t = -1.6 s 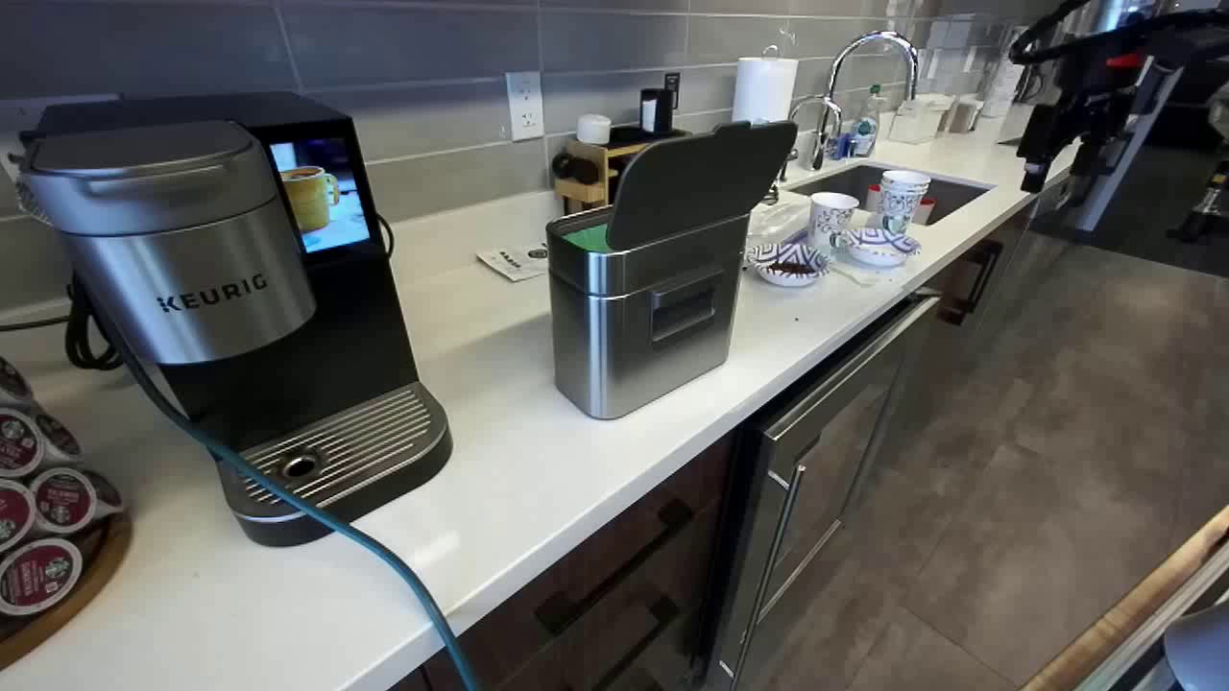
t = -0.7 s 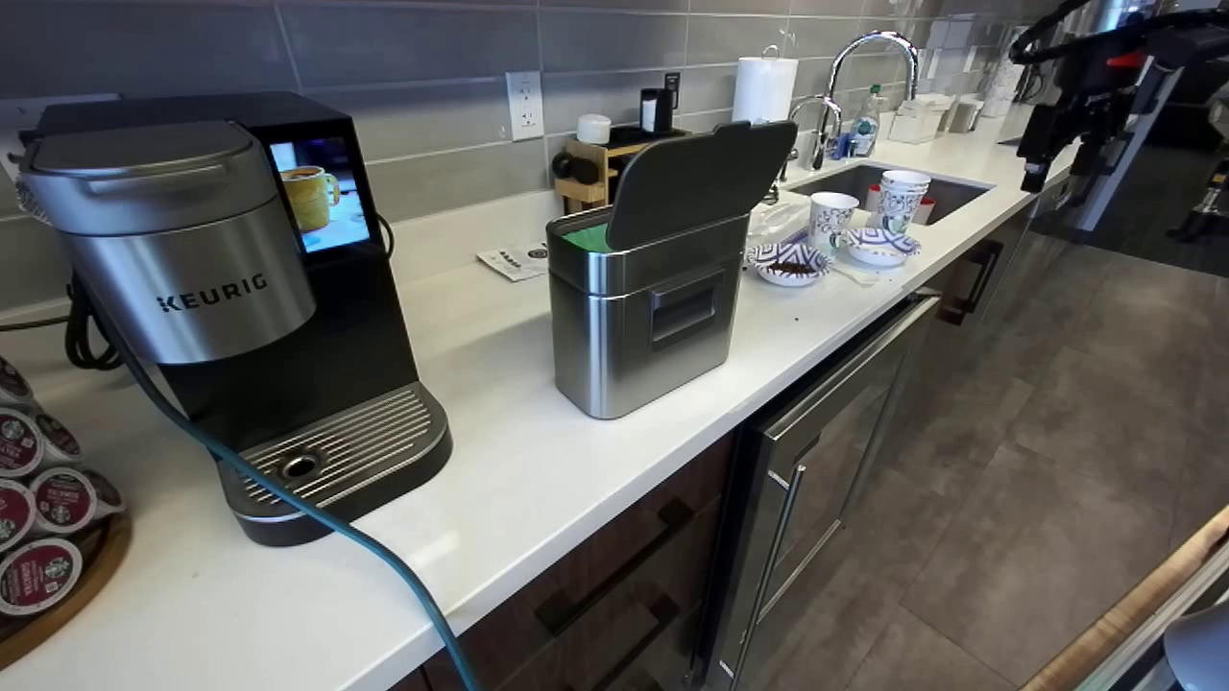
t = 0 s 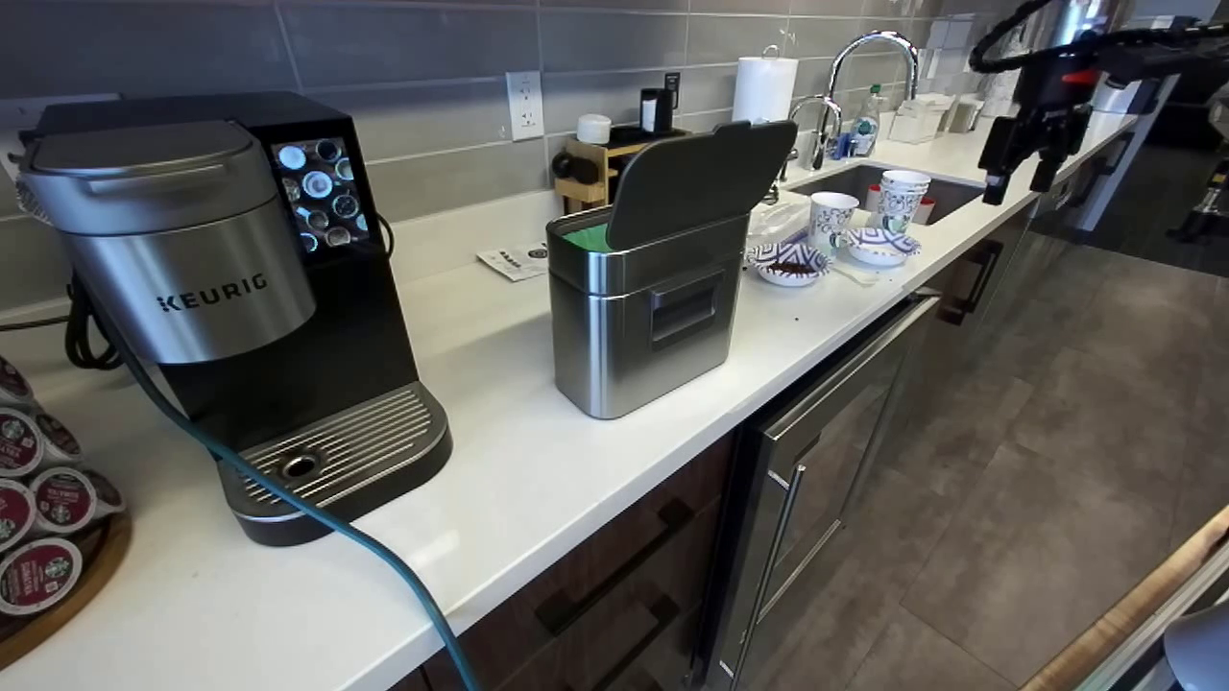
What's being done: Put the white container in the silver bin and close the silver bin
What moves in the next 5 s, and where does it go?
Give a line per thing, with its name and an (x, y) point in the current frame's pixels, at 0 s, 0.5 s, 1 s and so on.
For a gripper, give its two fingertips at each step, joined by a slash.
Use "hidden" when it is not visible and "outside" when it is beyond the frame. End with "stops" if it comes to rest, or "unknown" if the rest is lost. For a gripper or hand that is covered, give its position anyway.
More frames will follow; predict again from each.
gripper: (1036, 190)/(992, 202) (971, 196)/(924, 196) (911, 202)/(865, 189) (900, 203)/(854, 190) (857, 222)/(803, 206) (790, 239)/(739, 220) (751, 249)/(702, 229) (719, 265)/(670, 246) (699, 280)/(649, 262) (696, 288)/(645, 273) (693, 299)/(642, 288)

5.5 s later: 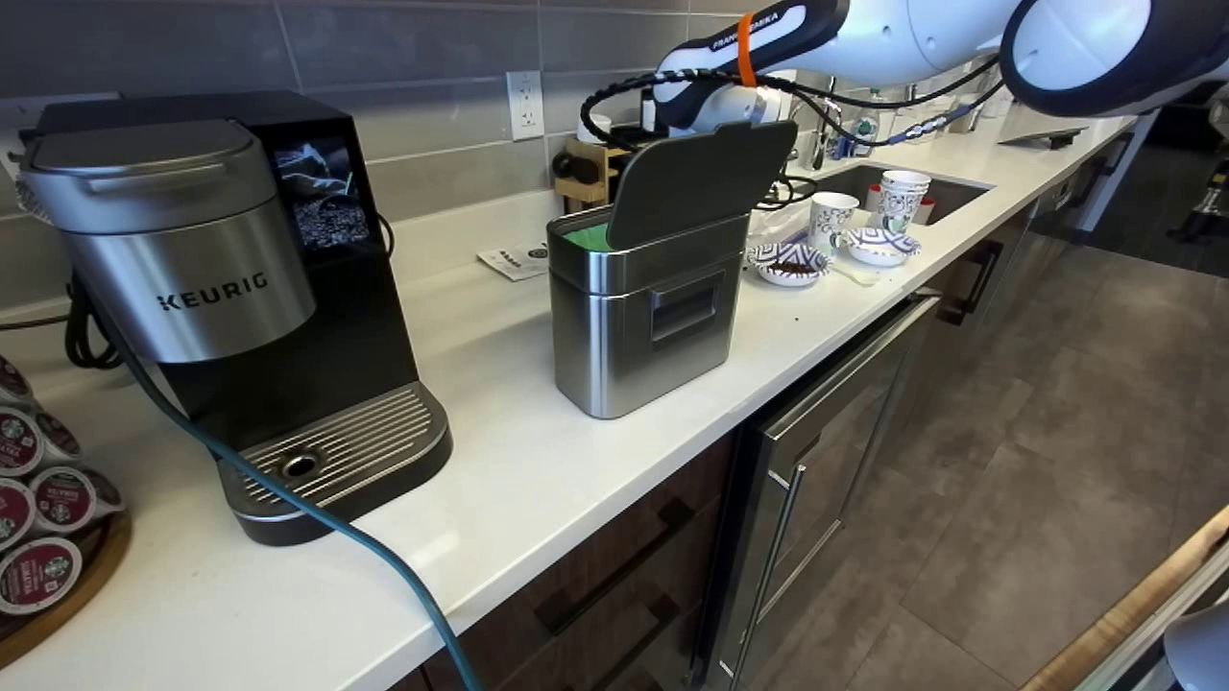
gripper: (691, 300)/(643, 292) (689, 303)/(644, 296) (680, 303)/(653, 299) (688, 302)/(661, 298) (705, 277)/(677, 274) (725, 244)/(696, 241) (748, 207)/(719, 202) (745, 180)/(718, 169) (739, 168)/(714, 149) (724, 166)/(699, 143) (712, 174)/(682, 143)

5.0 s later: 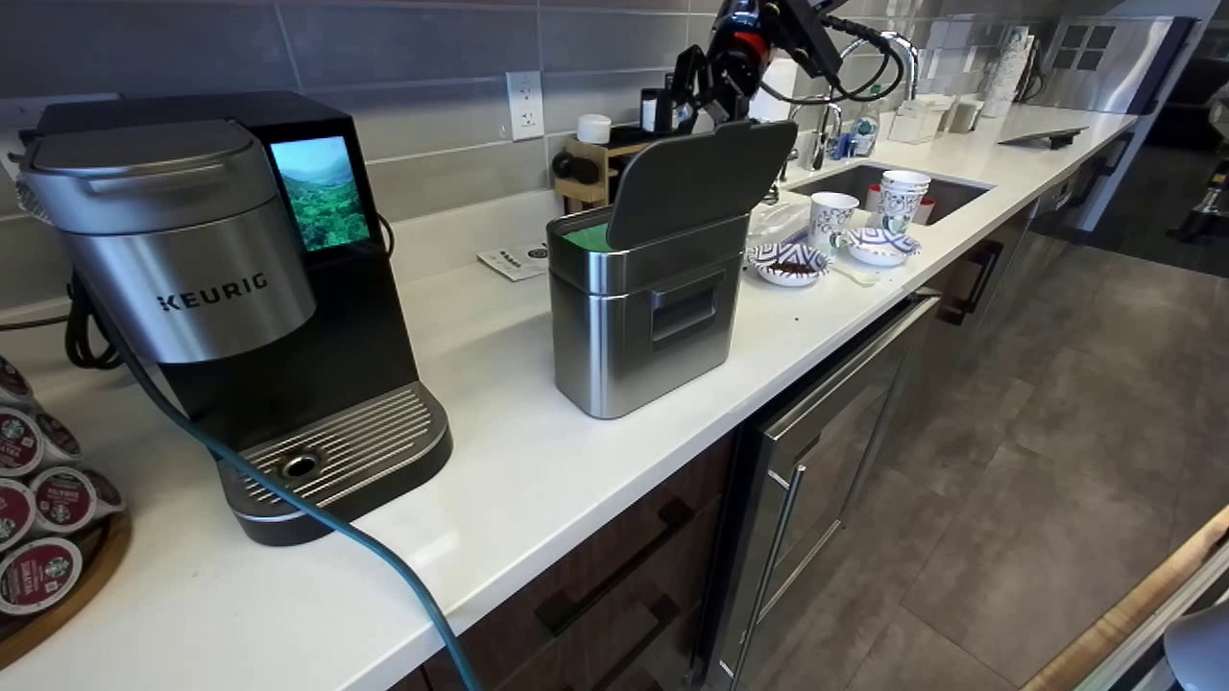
gripper: (712, 174)/(682, 143) (729, 174)/(684, 125) (758, 160)/(719, 109) (778, 148)/(753, 98) (791, 139)/(773, 90) (782, 111)/(768, 62) (798, 49)/(786, 9) (793, 10)/(766, 4) (814, 29)/(763, 19) (847, 61)/(794, 50) (852, 100)/(807, 95)

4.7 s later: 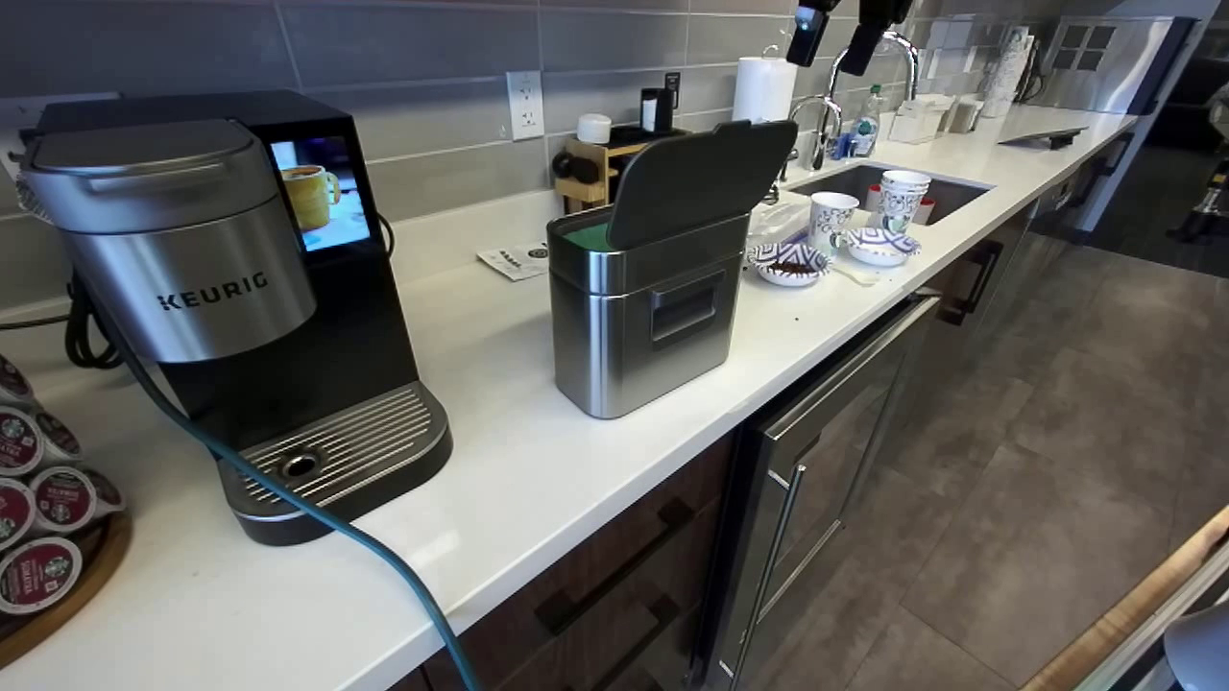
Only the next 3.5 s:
silver bin's dark lid: (699, 182) (699, 182) (699, 182) (698, 182) (691, 178) (677, 191) (662, 203) (649, 215)
gripper: (848, 74)/(798, 66) (854, 109)/(812, 107) (844, 127)/(808, 133) (811, 124)/(777, 131) (793, 129)/(761, 138) (766, 127)/(736, 139) (737, 133)/(709, 143) (720, 108)/(690, 102)

